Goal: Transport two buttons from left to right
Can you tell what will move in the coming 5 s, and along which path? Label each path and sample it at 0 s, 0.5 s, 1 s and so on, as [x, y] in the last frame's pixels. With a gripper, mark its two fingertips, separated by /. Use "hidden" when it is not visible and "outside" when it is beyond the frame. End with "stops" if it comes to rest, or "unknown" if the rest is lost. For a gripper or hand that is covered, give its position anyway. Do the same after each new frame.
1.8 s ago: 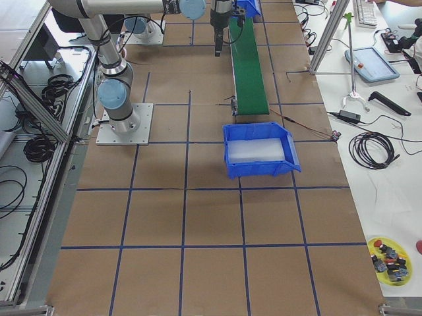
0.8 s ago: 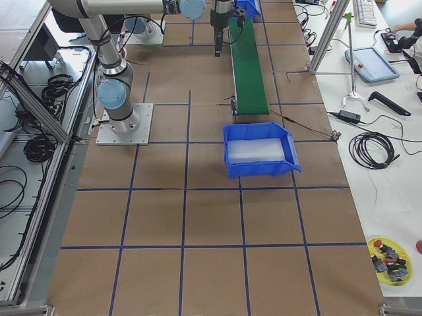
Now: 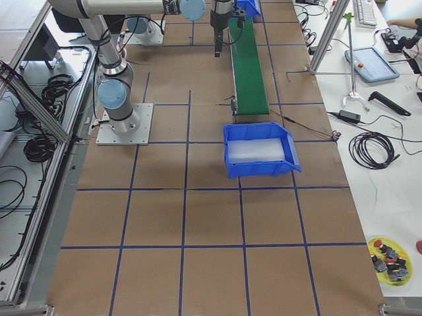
robot's left gripper: outside outside outside outside outside outside/[223, 5] [222, 3]/[222, 10] [221, 5]/[221, 11] [222, 7]/[222, 10] outside outside

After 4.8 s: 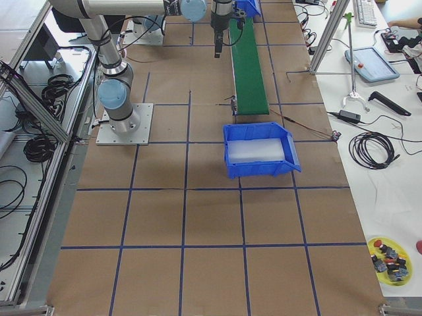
yellow-capped push button: hidden hidden hidden hidden [239, 26] [239, 27] [239, 29] [239, 31] [240, 33] [240, 35] [240, 38]
robot's left gripper: outside outside outside [238, 14]/[238, 18] [236, 25]/[236, 29] [239, 19]/[239, 26] [243, 1]/[243, 9] outside outside outside outside

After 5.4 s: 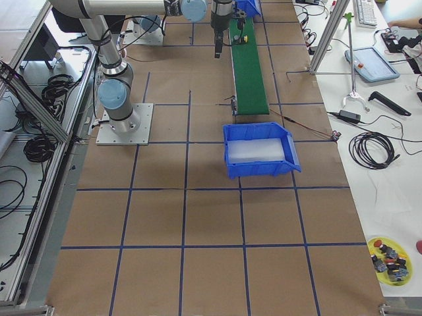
yellow-capped push button: [241, 39] [241, 42] [242, 44] [242, 46] [242, 49] [242, 51] [243, 53] [243, 55] [243, 58] [244, 60] [244, 63]
robot's left gripper: outside outside outside/[238, 2] [237, 1]/[238, 7] [238, 4]/[238, 10] [239, 7]/[239, 10] outside/[241, 2] outside outside [238, 2]/[239, 5] [238, 11]/[238, 14]
robot's right gripper: [217, 44]/[217, 57] [217, 44]/[217, 57] [217, 44]/[217, 57] [217, 44]/[217, 57] [217, 45]/[217, 57] [217, 45]/[217, 57] [218, 45]/[217, 58] [220, 45]/[220, 58] [232, 51]/[232, 64] [237, 54]/[237, 68] [240, 62]/[240, 75]

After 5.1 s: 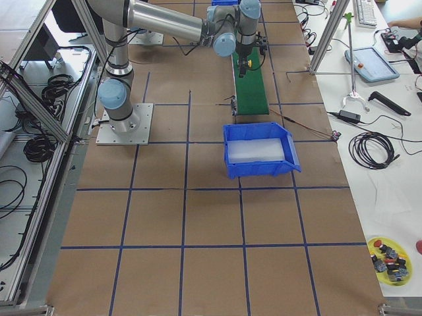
yellow-capped push button: [244, 64] [244, 67] [245, 70] [245, 72] [246, 75] [246, 78] [246, 81] [247, 83] [248, 86] [249, 88] [251, 93]
robot's left gripper: [238, 12]/[239, 16] [240, 17]/[240, 21] [240, 21]/[240, 24] [240, 17]/[240, 24] [241, 7]/[240, 15] outside outside stops
robot's right gripper: [241, 64]/[241, 78] [242, 65]/[242, 79] [240, 67]/[239, 80] [241, 66]/[240, 80] [242, 68]/[242, 81] [247, 67]/[247, 81] [248, 70]/[248, 84] [247, 74]/[247, 88] [245, 79]/[245, 92] [245, 87]/[245, 93] [252, 87]/[252, 93]

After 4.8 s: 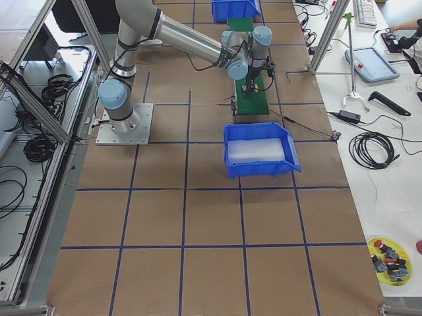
yellow-capped push button: [250, 89] [252, 102] [254, 115] [255, 126] [250, 136] [246, 146] [243, 153] stops
red-capped push button: hidden hidden hidden [246, 45] [246, 47] [247, 50] [247, 52] [248, 54] [248, 56] [249, 59] [249, 61]
robot's right gripper: [250, 87]/[251, 92] [254, 98]/[254, 105] [253, 118]/[253, 125] [252, 131]/[252, 138] [248, 142]/[249, 149] [242, 149]/[242, 156] [240, 151]/[240, 158] [241, 147]/[241, 159] [247, 143]/[248, 155] [248, 125]/[250, 142] [251, 104]/[252, 121]

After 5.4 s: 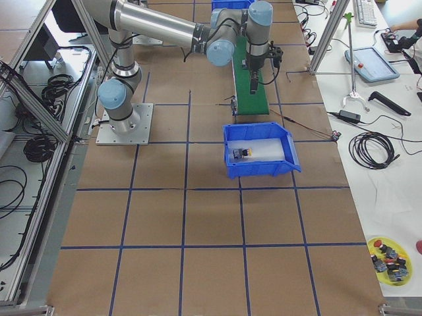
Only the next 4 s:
red-capped push button: [249, 64] [250, 67] [251, 69] [251, 72] [251, 75] [252, 78] [252, 81] [253, 83] [253, 86]
robot's right gripper: [252, 76]/[252, 90] [249, 65]/[247, 78] [249, 64]/[247, 78] [252, 67]/[250, 81] [255, 64]/[254, 79] [255, 67]/[254, 81] [253, 71]/[252, 86] [251, 75]/[250, 89] [250, 82]/[249, 95]

